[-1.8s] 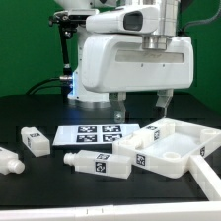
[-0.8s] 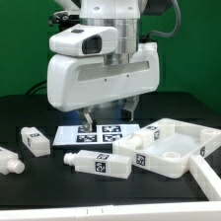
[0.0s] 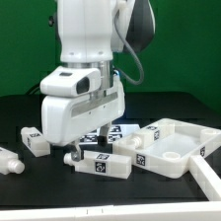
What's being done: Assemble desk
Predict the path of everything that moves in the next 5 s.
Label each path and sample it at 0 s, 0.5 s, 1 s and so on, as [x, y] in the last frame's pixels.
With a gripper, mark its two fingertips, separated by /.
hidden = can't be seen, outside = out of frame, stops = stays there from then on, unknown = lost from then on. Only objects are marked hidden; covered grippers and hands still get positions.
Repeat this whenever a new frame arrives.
white desk leg: [99, 164] [99, 164] [96, 163] [99, 141] [102, 124] [102, 126] [95, 132] [82, 141] [83, 144] stops
gripper: [81, 156]/[101, 144] [76, 170]/[96, 157] [81, 166]/[90, 161] [75, 136]/[86, 133] [86, 124]/[98, 121] [93, 125]/[106, 124] [90, 127]/[103, 126] [77, 138]/[89, 138] [69, 137]/[95, 136] [102, 119]/[134, 118] [109, 122]/[141, 120]

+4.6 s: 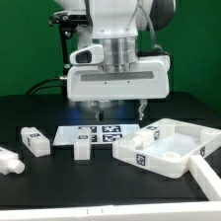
white desk top: [169, 147] [169, 147] [169, 147] [169, 147] [169, 147] [169, 148] [169, 149] [168, 135] [165, 122] [158, 135] [150, 144]
white desk leg: [151, 135] [151, 135] [151, 135] [151, 135] [151, 135] [152, 135] [156, 137] [159, 123] [157, 110] [147, 121] [146, 142]
gripper: [104, 120]/[135, 119] [113, 126]/[145, 123] [128, 136]/[161, 131] [141, 151]/[168, 143] [139, 155]/[165, 146] [122, 167]/[149, 157] [133, 163]/[138, 161] [129, 152]/[131, 152] [111, 123]/[114, 122] [99, 136]/[101, 136] [84, 143]/[87, 143]

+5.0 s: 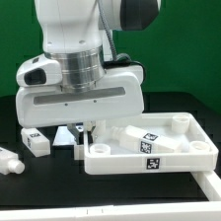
white desk top: [150, 144] [135, 180] [139, 182] [143, 185] [144, 186] [144, 186] [144, 186] [144, 186] [144, 186] [144, 186] [141, 186]
white desk leg: [146, 142] [133, 176] [136, 181] [138, 186] [138, 187] [138, 187] [138, 187] [138, 187] [138, 187] [138, 187] [141, 186]
gripper: [84, 143]/[87, 143] [70, 169]/[73, 169] [72, 180]/[75, 179] [72, 188]/[76, 188] [71, 189]/[75, 189] [54, 168]/[92, 165] [63, 161]/[106, 155] [115, 167]/[154, 158] [110, 169]/[148, 160] [122, 193]/[160, 182] [128, 195]/[152, 188]

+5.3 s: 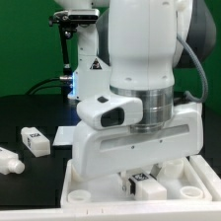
white desk leg: [144, 185] [155, 148] [164, 132] [160, 118] [163, 118] [161, 128] [160, 136] stops
gripper: [133, 193]/[148, 188] [148, 146]/[163, 143] [156, 140]/[171, 138] [154, 121]/[168, 120] [157, 122]/[170, 121] [153, 136]/[165, 136] [152, 137]/[167, 138] [147, 130]/[178, 130] [148, 131]/[179, 130] [150, 123]/[182, 122] [146, 129]/[177, 129]

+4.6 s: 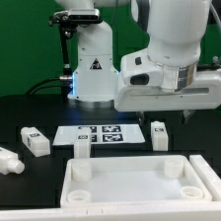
white desk leg: [160, 136] [160, 136] [160, 136] [160, 136] [162, 130] [166, 121] [172, 109] [178, 100] [191, 99] [197, 113] [193, 125]
gripper: [148, 123]/[180, 121] [147, 130]/[178, 131] [147, 135]/[178, 137] [151, 136]/[181, 134] [151, 138]/[177, 137] [161, 131]/[174, 131] [171, 112]/[185, 111] [173, 83]/[190, 80] [179, 90]/[197, 88] [188, 88]/[208, 85] [184, 109]/[204, 106]

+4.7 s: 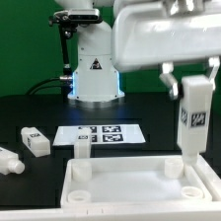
white desk top: [135, 185] [135, 185] [135, 185] [135, 185] [137, 185] [140, 185] [141, 185] [141, 185] [141, 185] [142, 186] [144, 186]
white desk leg: [195, 119] [193, 128] [190, 137] [188, 145] [193, 149] [198, 154] [201, 156] stops
gripper: [183, 98]/[203, 95] [184, 110]/[205, 107] [177, 117]/[196, 115] [177, 123]/[196, 121] [184, 128]/[203, 126] [188, 134]/[207, 132] [187, 134]/[212, 131] [182, 134]/outside [183, 135]/outside [189, 131]/[211, 127] [190, 130]/[212, 130]

